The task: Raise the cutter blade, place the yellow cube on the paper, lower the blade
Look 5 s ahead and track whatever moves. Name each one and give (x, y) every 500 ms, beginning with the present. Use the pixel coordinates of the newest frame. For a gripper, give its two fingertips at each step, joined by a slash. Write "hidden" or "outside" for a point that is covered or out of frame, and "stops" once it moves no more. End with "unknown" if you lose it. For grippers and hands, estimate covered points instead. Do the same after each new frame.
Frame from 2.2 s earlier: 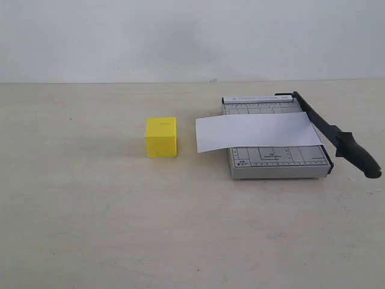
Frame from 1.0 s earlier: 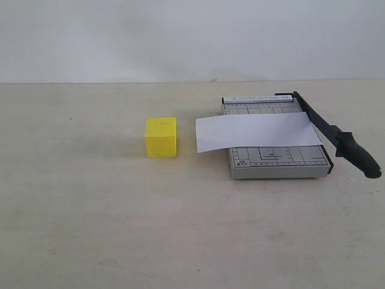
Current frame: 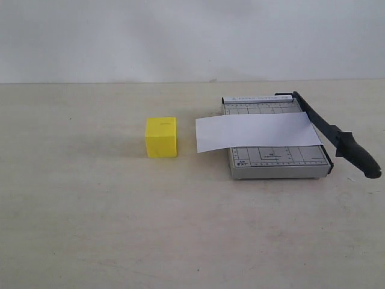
black cutter blade with handle: (340, 139) (340, 139) (340, 139) (340, 139) (341, 135) (342, 125) (343, 117) (343, 114) stops
robot's right gripper: outside outside outside (371, 148)/outside (376, 146)/outside outside outside outside outside outside outside

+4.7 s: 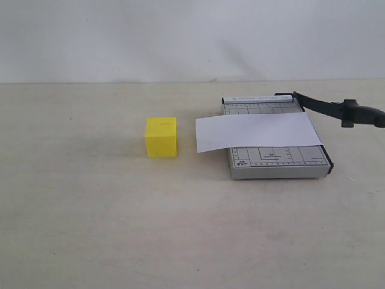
white paper strip: (257, 131) (257, 131) (257, 131) (257, 131) (257, 131) (257, 131) (259, 131) (271, 134) (279, 134) (281, 132) (284, 130)
robot's left gripper: outside outside outside outside (159, 92)/(162, 94) (257, 114)/(259, 114) (253, 125)/(255, 125) (262, 125)/(264, 126) (275, 127)/(277, 128) (285, 122)/(287, 123) (289, 110)/(292, 110)

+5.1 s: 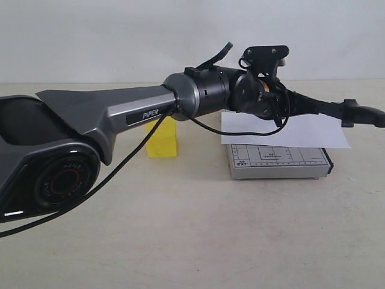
yellow cube: (161, 137) (161, 137) (161, 137) (161, 137) (161, 137) (161, 137) (161, 137) (161, 137) (159, 120) (230, 92) (261, 99)
robot's left gripper: (290, 108)/(292, 108) (285, 95)/(288, 96) (194, 102)/(196, 103) (117, 114)/(122, 114) (118, 120)/(170, 115) (147, 119)/(194, 120) (137, 116)/(184, 118) (145, 123)/(188, 126) (153, 106)/(183, 111) (232, 69)/(259, 83) (265, 85)/(286, 102)

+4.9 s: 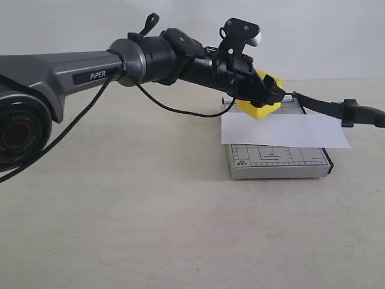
yellow cube: (260, 95) (263, 116) (262, 121) stops
robot's left gripper: (261, 82)/(285, 96) (268, 103)/(285, 124) (266, 108)/(283, 128) (259, 95)/(287, 124) (243, 45)/(252, 48) (149, 23)/(152, 22) outside outside outside outside outside

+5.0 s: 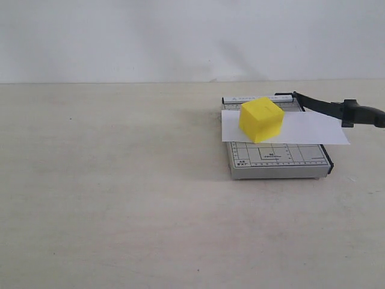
black cutter blade with handle: (343, 112) (343, 112) (343, 112) (343, 112) (343, 112) (343, 118) (342, 129) (339, 144) (337, 153) stops
robot's right gripper: outside (381, 65)/outside (380, 35)/outside (365, 87)/outside (379, 92)/outside (381, 94)/outside (384, 138)/outside (376, 152)/outside (367, 178)/(381, 178) (365, 179)/(383, 180) (359, 182)/(384, 183)

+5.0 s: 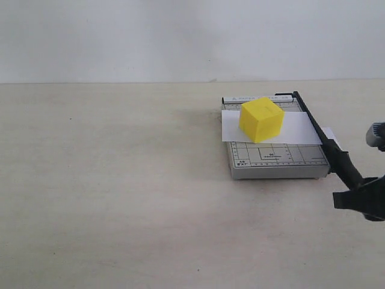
robot's right gripper: (359, 182)/(384, 183) outside outside outside outside stops

